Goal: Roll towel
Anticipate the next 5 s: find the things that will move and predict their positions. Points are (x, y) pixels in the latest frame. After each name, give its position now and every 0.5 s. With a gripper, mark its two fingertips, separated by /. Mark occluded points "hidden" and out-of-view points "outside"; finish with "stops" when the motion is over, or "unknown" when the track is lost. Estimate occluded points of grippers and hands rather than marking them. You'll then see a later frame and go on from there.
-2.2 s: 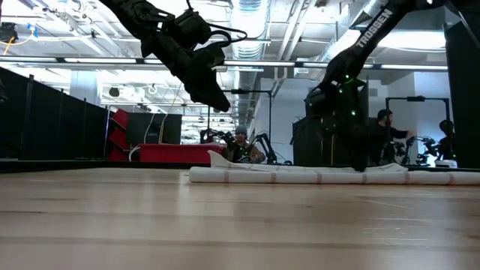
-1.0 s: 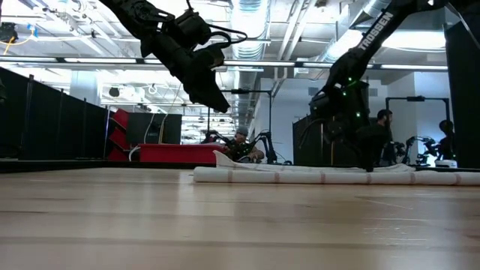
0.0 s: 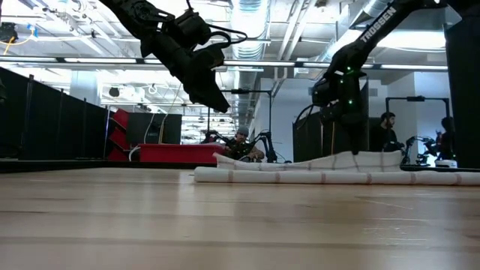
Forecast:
white towel with red stripes: (330, 170) (328, 170) (327, 171) (325, 172) (327, 172) (330, 173) (330, 173) (330, 174) (324, 176) (308, 181) (295, 185)
robot's left gripper: (226, 111)/(227, 107) (225, 111)/(226, 107) (227, 109)/(228, 105) (225, 112)/(226, 108) (224, 113)/(225, 109) (224, 113)/(225, 109) (241, 146)/(241, 144) (234, 173)/(234, 171) (204, 187)/(203, 184) (191, 183)/(188, 180) (179, 178)/(172, 177)
robot's right gripper: (356, 153)/(356, 153) (345, 153)/(346, 153) (337, 147)/(337, 149) (308, 154)/(306, 153) (303, 157)/(301, 155) (327, 147)/(326, 149) (380, 158)/(378, 162) (395, 175)/(392, 176) (399, 176)/(394, 177) (427, 181)/(416, 182) (457, 171)/(439, 172)

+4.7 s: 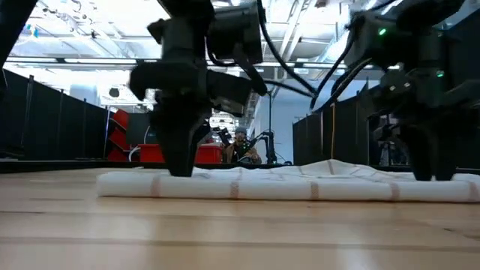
robot's left gripper: (180, 186)/(175, 184) (201, 125)/(195, 119) (183, 83)/(173, 70) (172, 133)/(153, 125) (175, 149)/(161, 147) (155, 152)/(130, 147) (174, 172)/(158, 180) (171, 197)/(154, 210) (167, 203)/(161, 208) (155, 208)/(154, 208) (157, 178)/(157, 178)
robot's right gripper: (443, 183)/(428, 184) (443, 126)/(427, 133) outside outside outside outside outside outside outside outside outside

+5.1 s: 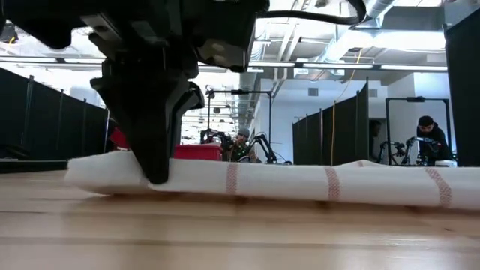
white towel with red stripes: (294, 181) (297, 178) (300, 171) (308, 175) (317, 178) (324, 178) stops
robot's left gripper: (154, 179)/(154, 179) (175, 170)/(175, 170) (182, 157)/(182, 157) (197, 157)/(197, 157) (194, 183)/(193, 183) (189, 146)/(183, 147) (212, 125)/(208, 124) (215, 159)/(210, 158) (220, 161)/(215, 161) (220, 161)/(215, 161) (223, 141)/(215, 139)

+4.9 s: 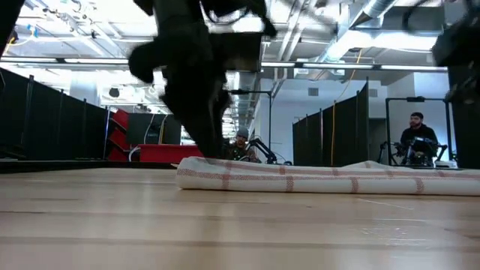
white towel with red stripes: (327, 178) (328, 179) (329, 180) (329, 180) (324, 180) (320, 176) (328, 163) (332, 167) (334, 170) (326, 172) (321, 176)
robot's left gripper: (216, 155)/(210, 154) (216, 181)/(207, 187) (219, 188)/(213, 194) (210, 189)/(204, 195) (206, 195)/(205, 196) (189, 162)/(189, 162) (202, 150)/(202, 150) (226, 133)/(226, 133) (217, 161)/(217, 161) (215, 132)/(213, 133) (221, 168)/(214, 170)

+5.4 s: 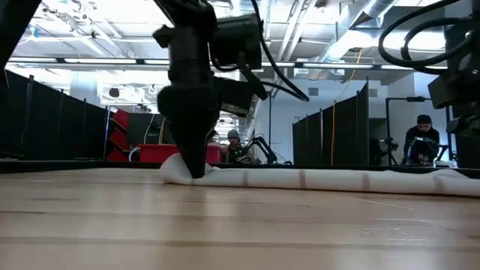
white towel with red stripes: (318, 180) (275, 184) (268, 183) (265, 182) (262, 182) (260, 182) (262, 183) (269, 175) (282, 154) (300, 153) (312, 154)
robot's left gripper: (196, 179)/(195, 179) (118, 193)/(106, 200) (164, 110)/(152, 105) (135, 149)/(115, 153) (134, 188)/(112, 200) (131, 198)/(112, 214) (141, 192)/(131, 205) (117, 186)/(117, 186) (148, 134)/(148, 134) (166, 128)/(166, 128) (190, 134)/(190, 134)
robot's right gripper: outside outside outside outside outside outside outside outside outside outside (420, 134)/(419, 135)

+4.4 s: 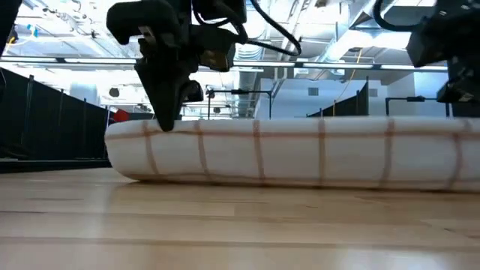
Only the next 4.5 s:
white towel with red stripes: (297, 152) (310, 154) (308, 158) (303, 164) (299, 166) (293, 168) (286, 169) (271, 169) (264, 169) (264, 169)
robot's left gripper: (165, 130)/(165, 130) (188, 134)/(188, 133) (198, 137)/(198, 137) (196, 153)/(195, 152) (195, 143)/(194, 143) (202, 154)/(198, 153) (181, 172)/(179, 171) (154, 166)/(154, 165) (151, 120)/(150, 116) outside
robot's right gripper: outside (428, 130)/(427, 131) (406, 155)/(406, 155) (385, 162)/(388, 165) (359, 135)/(365, 139) (372, 147)/(372, 151) (389, 176)/(388, 176) (371, 174)/(368, 173) (371, 129)/(368, 132) (389, 6)/(389, 7)

